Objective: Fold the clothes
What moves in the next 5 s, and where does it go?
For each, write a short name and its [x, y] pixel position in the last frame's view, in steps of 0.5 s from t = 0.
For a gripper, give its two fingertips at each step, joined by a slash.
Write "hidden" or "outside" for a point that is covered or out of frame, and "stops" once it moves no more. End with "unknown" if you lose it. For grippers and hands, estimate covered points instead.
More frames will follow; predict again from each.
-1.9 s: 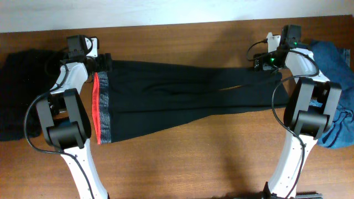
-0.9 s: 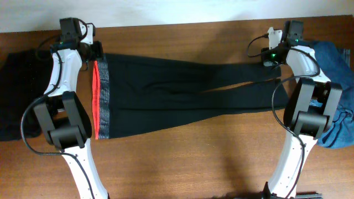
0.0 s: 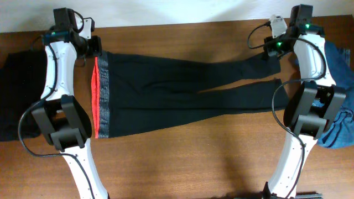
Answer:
black leggings with red and grey waistband: [176, 91] [178, 94] [179, 96] [181, 98] [182, 100] [184, 102] [187, 103] [189, 104] stops
robot's left gripper: [99, 49]/[99, 49] [98, 59]/[98, 59] [93, 62]/[93, 62] [95, 69]/[95, 69] [103, 68]/[103, 68] [105, 78]/[105, 78] [109, 100]/[109, 100] [109, 104]/[109, 104] [107, 115]/[107, 115] [99, 117]/[109, 115] [108, 108]/[115, 106]
robot's right gripper: [265, 48]/[265, 48] [265, 50]/[266, 50] [270, 56]/[270, 56] [271, 62]/[271, 62] [277, 62]/[277, 62] [280, 66]/[281, 66] [281, 70]/[281, 70] stops

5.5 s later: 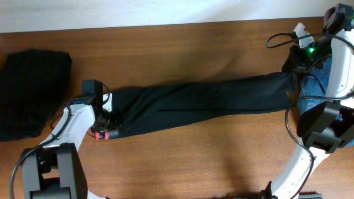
black leggings with red and grey waistband: [191, 104] [191, 105] [191, 106] [191, 108] [191, 108] [190, 108] [190, 109] [188, 109] [187, 109] stops
robot's left gripper: [114, 126]/[119, 124] [110, 126]/[112, 126] [107, 124]/[107, 124] [108, 114]/[108, 114] [125, 113]/[125, 113] [122, 126]/[122, 126] [110, 125]/[110, 125] [109, 124]/[109, 124] [108, 121]/[108, 121] [107, 120]/[107, 120] [101, 100]/[101, 100]
robot's right gripper: [283, 70]/[283, 70] [282, 71]/[283, 71] [292, 73]/[292, 73] [288, 77]/[289, 77] [285, 77]/[286, 77] [284, 78]/[285, 78] [287, 76]/[287, 76] [285, 81]/[285, 81] [287, 93]/[289, 94] [281, 86]/[297, 88] [253, 74]/[262, 74]

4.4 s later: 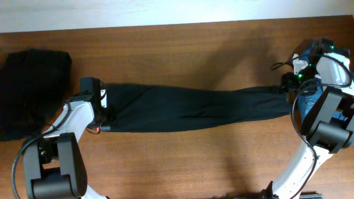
robot's left gripper: [107, 120]/[107, 120] [103, 111]/[103, 111] [116, 89]/[128, 89] [113, 88]/[131, 90] [110, 88]/[135, 90] stops
robot's right gripper: [280, 91]/[296, 93] [262, 71]/[272, 71] [233, 81]/[242, 81] [204, 97]/[214, 100] [193, 103]/[201, 109] [199, 108]/[205, 114] [198, 107]/[202, 114] [201, 109]/[202, 111] [198, 105]/[203, 113] [202, 113]/[202, 113] [205, 117]/[205, 117]

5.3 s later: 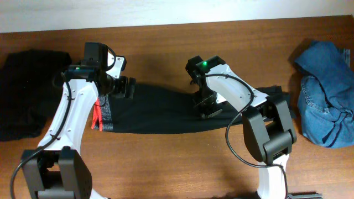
robot's left gripper: [110, 88]/[135, 90] [110, 88]/[135, 90] [110, 87]/[135, 89] [113, 86]/[138, 88] [138, 91]/[145, 92] [135, 98]/[142, 99] [126, 104]/[133, 105] [112, 106]/[119, 106] [108, 101]/[117, 101] [137, 86]/[146, 89] [164, 105]/[171, 114]
robot's right gripper: [205, 117]/[205, 117] [203, 122]/[203, 122] [203, 118]/[214, 126] [199, 98]/[226, 99] [232, 93]/[232, 93] [245, 112]/[245, 112] [253, 109]/[253, 109] [256, 104]/[257, 104] [253, 98]/[265, 97] [252, 92]/[270, 91] [250, 92]/[272, 91]

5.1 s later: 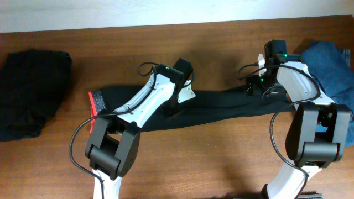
robot's left gripper: [164, 106]/[170, 115] [158, 107]/[163, 116] [155, 117]/[155, 117] [156, 119]/[160, 125] [151, 96]/[163, 103] [123, 99]/[130, 99] [116, 112]/[122, 111] [109, 115]/[116, 114] [103, 105]/[117, 104] [93, 93]/[115, 91] [82, 99]/[107, 93]
robot's right gripper: [250, 92]/[272, 91] [250, 92]/[272, 91] [250, 92]/[272, 91] [250, 92]/[272, 91] [250, 92]/[272, 91] [247, 94]/[270, 93] [246, 95]/[268, 95] [246, 98]/[269, 97] [255, 86]/[280, 86] [272, 88]/[295, 96] [260, 97]/[281, 99]

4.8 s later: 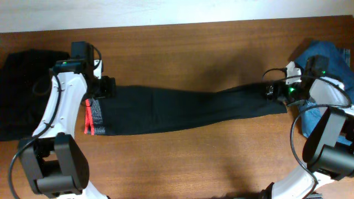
black leggings with red and grey waistband: [179, 110] [179, 110] [181, 109] [194, 105] [196, 104] [183, 105] [180, 106] stops
robot's left gripper: [89, 96]/[112, 93] [78, 101]/[101, 93] [80, 101]/[101, 93] [82, 101]/[99, 94] [81, 100]/[99, 94] stops
robot's right gripper: [263, 94]/[284, 98] [253, 97]/[273, 96] [260, 99]/[262, 99] [287, 80]/[288, 80] [275, 72]/[275, 72] [217, 78]/[217, 78] [193, 96]/[202, 89] [177, 103]/[193, 90] [212, 87]/[234, 82] [221, 94]/[242, 90] [225, 99]/[234, 98]

